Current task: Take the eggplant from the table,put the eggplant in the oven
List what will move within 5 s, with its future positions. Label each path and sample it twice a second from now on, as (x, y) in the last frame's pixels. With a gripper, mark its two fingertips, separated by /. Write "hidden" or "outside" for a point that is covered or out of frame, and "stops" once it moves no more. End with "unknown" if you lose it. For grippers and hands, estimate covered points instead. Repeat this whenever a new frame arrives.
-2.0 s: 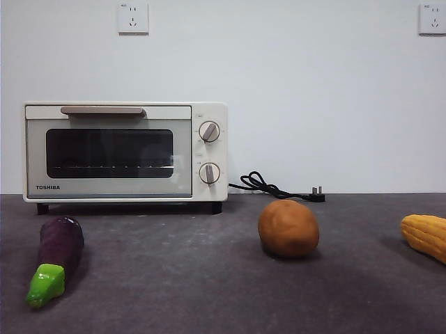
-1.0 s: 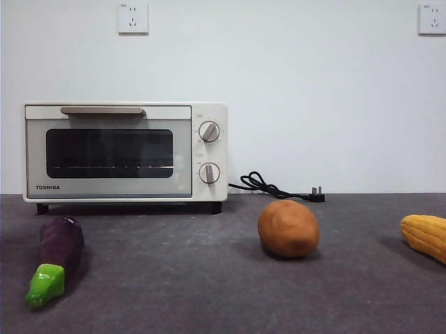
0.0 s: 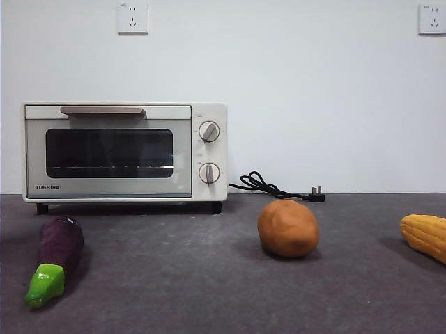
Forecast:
oven door with glass window: (109, 151) (109, 151) (109, 151) (109, 151) (109, 151) (109, 151) (108, 151) (107, 151) (103, 152) (97, 158) (94, 164)
left gripper: outside (60, 12)/(62, 9) (60, 28)/(62, 25) (70, 66)/(72, 63) (77, 96)/(79, 93) (81, 102)/(83, 99) (82, 106)/(84, 104) (84, 107)/(86, 104) (95, 114)/(97, 110) (111, 133)/(114, 129) (126, 146)/(129, 142)

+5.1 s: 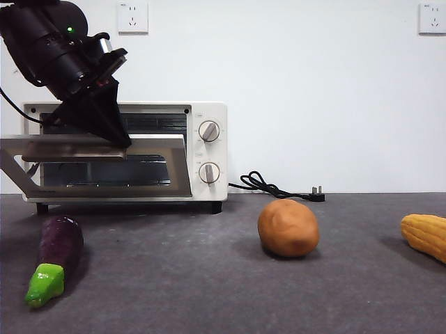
oven door with glass window: (94, 165) (93, 173) (89, 205) stops
left gripper: (128, 148)/(131, 143) (126, 149)/(130, 145) (125, 150)/(130, 146) (123, 116)/(126, 113) (95, 8)/(98, 5) outside outside outside outside outside outside
right gripper: outside outside outside outside outside outside outside (7, 66)/(125, 134) (0, 195)/(103, 239) (0, 263)/(98, 265) (0, 283)/(94, 281)

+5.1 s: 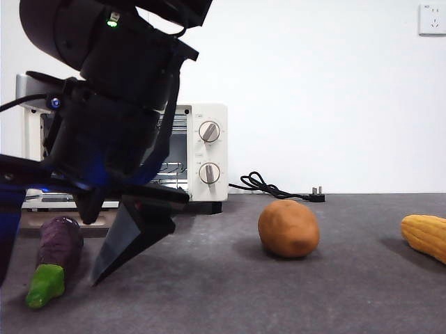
purple eggplant with green stem: (56, 260) (33, 233) (23, 147) (84, 113) (117, 129) (138, 145) (154, 143) (138, 152) (115, 162) stops
right gripper: (0, 287)/(93, 284) (12, 252)/(51, 252) (11, 157)/(43, 170) (74, 119)/(94, 137) (105, 134)/(120, 149) (123, 153)/(136, 162) (139, 147)/(153, 157) (133, 138)/(153, 152) (128, 137)/(154, 154) (145, 88)/(174, 103) (179, 21)/(209, 31)

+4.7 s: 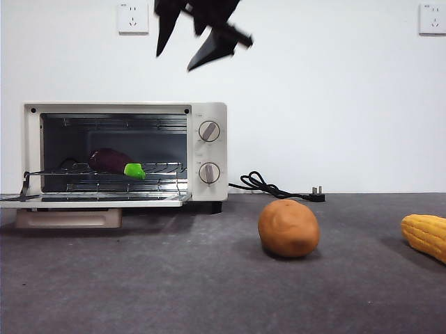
right gripper: (157, 56)/(188, 70) (192, 0)/(222, 8) outside outside outside outside outside outside outside outside outside

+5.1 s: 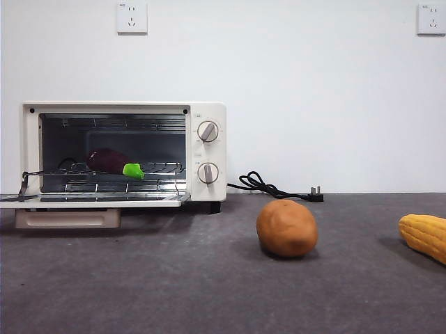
purple eggplant with green stem: (115, 163) (115, 163) (117, 159) (120, 153) (125, 150) (131, 153) (135, 156) stops
oven door with glass window: (89, 206) (89, 205) (91, 192) (94, 172) (98, 159) (105, 152) (109, 151) stops
left gripper: outside outside outside outside (15, 157)/(17, 154) (23, 148)/(25, 145) (29, 145)/(31, 141) (27, 130)/(29, 127) (35, 67)/(37, 63) (49, 20)/(52, 17) outside

